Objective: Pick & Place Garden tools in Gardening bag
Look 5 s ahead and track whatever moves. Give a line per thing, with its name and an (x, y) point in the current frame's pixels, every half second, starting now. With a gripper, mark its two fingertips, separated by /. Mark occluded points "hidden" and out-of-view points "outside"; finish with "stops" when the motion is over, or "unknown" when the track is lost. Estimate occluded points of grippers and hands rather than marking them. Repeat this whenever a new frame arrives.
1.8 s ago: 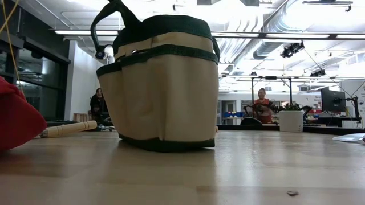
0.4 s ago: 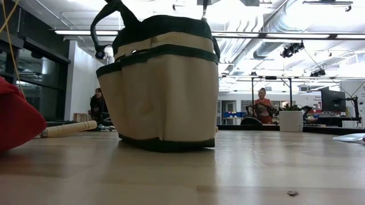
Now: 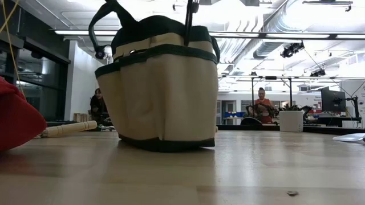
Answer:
dark green pruning shears: (191, 7) (194, 12) (197, 19) (187, 18) (186, 18) (195, 23) (199, 31) (200, 34) stops

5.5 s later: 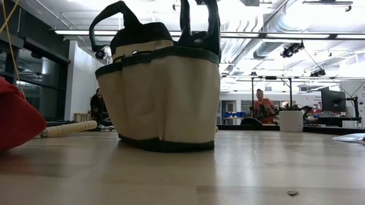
tan and green gardening bag: (160, 85) (161, 85) (161, 85) (161, 85) (161, 85) (161, 85) (161, 85) (168, 77) (171, 77) (174, 77) (177, 76)
dark green pruning shears: (199, 38) (201, 38) (201, 38) (201, 38) (201, 38) (201, 38) (201, 38) (209, 27) (215, 26) (221, 24) (227, 23)
robot's right gripper: outside outside outside outside outside/(216, 7) outside/(212, 11) outside/(211, 5) outside (216, 5)/(214, 10) outside outside

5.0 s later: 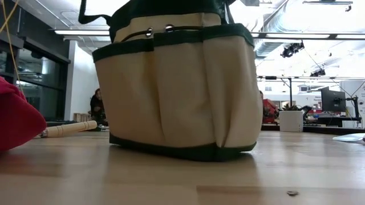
dark green pruning shears: (227, 23) (230, 23) (243, 24) (233, 25) stops
robot's left gripper: outside outside outside outside outside (119, 40)/(122, 37) (114, 77)/(118, 75) (106, 94)/(110, 93) (106, 107)/(108, 105) (106, 108)/(108, 107) (109, 108)/(110, 108)
robot's right gripper: outside outside outside outside outside outside (245, 14)/(248, 25) (238, 24)/(245, 34) (238, 26)/(245, 35) stops

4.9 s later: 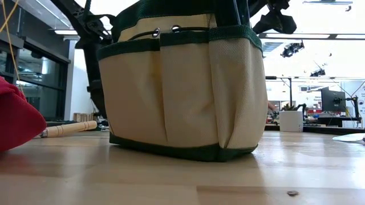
robot's left gripper: (109, 108)/(110, 108) (106, 115)/(106, 115) (106, 115)/(106, 116) (106, 112)/(107, 113) (106, 113)/(106, 113) (106, 113)/(106, 114) (106, 113)/(106, 114) (106, 114)/(106, 114) (106, 113)/(106, 114) (105, 117)/(104, 117) (104, 117)/(104, 117)

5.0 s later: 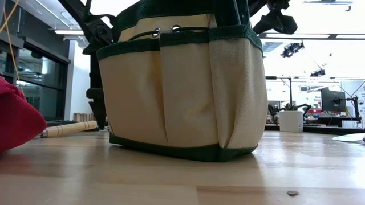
dark-handled garden snips: (105, 128) (105, 109) hidden hidden hidden hidden hidden hidden hidden hidden hidden
robot's left gripper: (104, 117)/(104, 117) (114, 95)/(114, 95) (125, 64)/(125, 64) (132, 44)/(132, 44) (137, 31)/(137, 31) (141, 19)/(141, 19) (146, 4)/(146, 4) outside outside outside outside
robot's right gripper: (239, 27)/(247, 37) (239, 27)/(246, 37) (239, 27)/(246, 37) (239, 27)/(246, 37) (239, 27)/(246, 37) (239, 27)/(246, 36) (240, 26)/(246, 36) (248, 14)/(252, 25) (279, 8)/(278, 20) (288, 8)/(284, 22) (293, 26)/(290, 40)

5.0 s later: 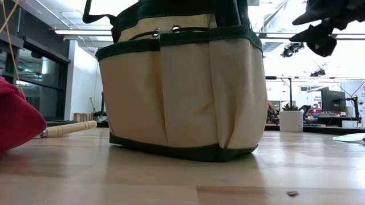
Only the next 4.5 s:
dark-handled garden snips: hidden (133, 2) (133, 3) (128, 7) (120, 13) (124, 12) (130, 11) (128, 12) (127, 15) (130, 16)

